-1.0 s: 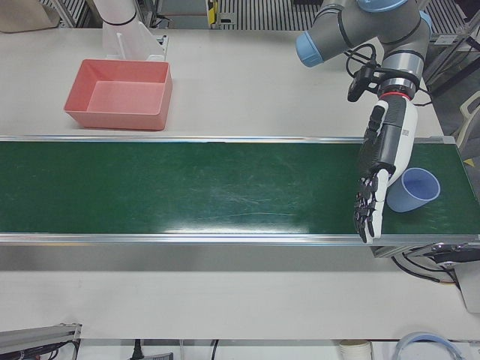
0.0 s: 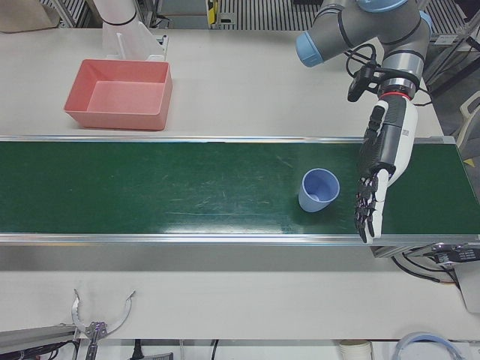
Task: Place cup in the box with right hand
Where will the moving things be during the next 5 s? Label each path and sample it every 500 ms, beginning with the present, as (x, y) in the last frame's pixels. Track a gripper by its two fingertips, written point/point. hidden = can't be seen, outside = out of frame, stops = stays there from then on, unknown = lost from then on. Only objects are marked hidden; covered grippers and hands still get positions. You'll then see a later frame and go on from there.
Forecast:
blue plastic cup: (319, 191) (269, 190) (219, 189) (170, 189) (122, 188) (76, 188) (31, 188) hidden hidden hidden hidden
metal claw gripper: (75, 290)/(135, 291) (77, 290)/(135, 291) (78, 291)/(136, 290) (79, 291)/(136, 290) (79, 292)/(136, 290) (79, 292)/(136, 290) (79, 293)/(136, 291) (80, 296)/(138, 294) (81, 300)/(139, 298) (82, 304)/(141, 303) (83, 305)/(141, 304)

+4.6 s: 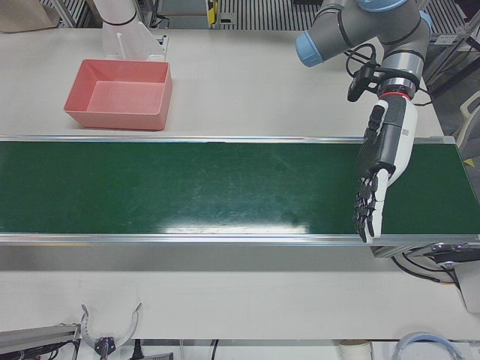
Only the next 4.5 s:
blue plastic cup: hidden hidden hidden hidden hidden hidden hidden (78, 54) (106, 68) (134, 81)

